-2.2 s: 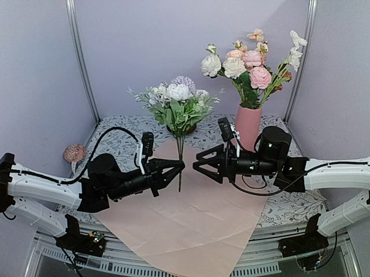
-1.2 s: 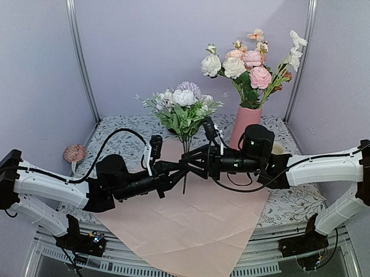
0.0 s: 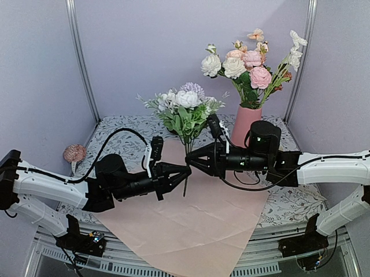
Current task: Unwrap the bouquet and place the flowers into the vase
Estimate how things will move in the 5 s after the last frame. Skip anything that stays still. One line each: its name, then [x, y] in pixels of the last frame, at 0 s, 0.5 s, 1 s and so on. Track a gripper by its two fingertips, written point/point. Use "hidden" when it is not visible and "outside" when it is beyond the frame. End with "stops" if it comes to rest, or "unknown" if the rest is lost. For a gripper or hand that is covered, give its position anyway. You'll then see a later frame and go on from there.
white and lavender flower bunch: [186, 114] [186, 115] [199, 108] [228, 103] [281, 90] [303, 77] [300, 68] [294, 68] [286, 72] [279, 77] [276, 80]
robot's left gripper: [190, 169]/[190, 170] [190, 170]/[190, 171] [188, 168]/[193, 175] [182, 161]/[192, 174] [177, 158]/[190, 173] [177, 158]/[190, 173] [175, 158]/[187, 173] stops
robot's right gripper: [186, 160]/[187, 156] [186, 158]/[187, 157] [195, 150]/[196, 149] [218, 145]/[218, 144] [268, 121]/[269, 121] [286, 103]/[287, 103] [279, 91]/[280, 92] [273, 87]/[273, 87] [268, 92]/[268, 92] [262, 101]/[263, 100] [260, 104]/[261, 104]

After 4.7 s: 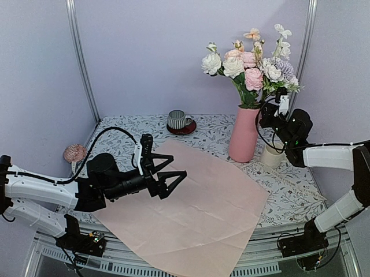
robot's right gripper: [261, 102]/[261, 102] [260, 104]/[260, 104] [259, 105]/[260, 105] [259, 106]/[259, 105] [259, 107]/[262, 107] [259, 112]/[264, 111] [262, 118]/[268, 117] [265, 115]/[278, 112] [269, 115]/[284, 112] [268, 111]/[282, 107] [267, 105]/[280, 101]

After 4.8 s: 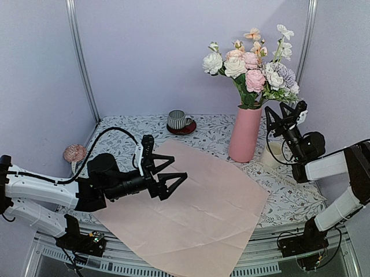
white and lavender flower bunch: [277, 84] [277, 84] [276, 83] [273, 83] [270, 89] [271, 94] [274, 96] stops
robot's left gripper: [174, 158]/[186, 174] [173, 159]/[186, 175] [173, 159]/[186, 175] [173, 159]/[186, 175] [173, 159]/[186, 175] [173, 159]/[186, 175] [166, 155]/[181, 169] [124, 140]/[146, 144] [97, 147]/[120, 153] [87, 148]/[108, 151] [86, 140]/[106, 142]
robot's right gripper: [267, 107]/[281, 103] [266, 99]/[276, 96] [267, 97]/[271, 95] [266, 97]/[267, 97] [263, 102]/[264, 102] [259, 109]/[267, 107] [266, 124]/[280, 120] [285, 134]/[303, 136] [285, 147]/[306, 148] [283, 149]/[303, 148] [281, 141]/[301, 141]

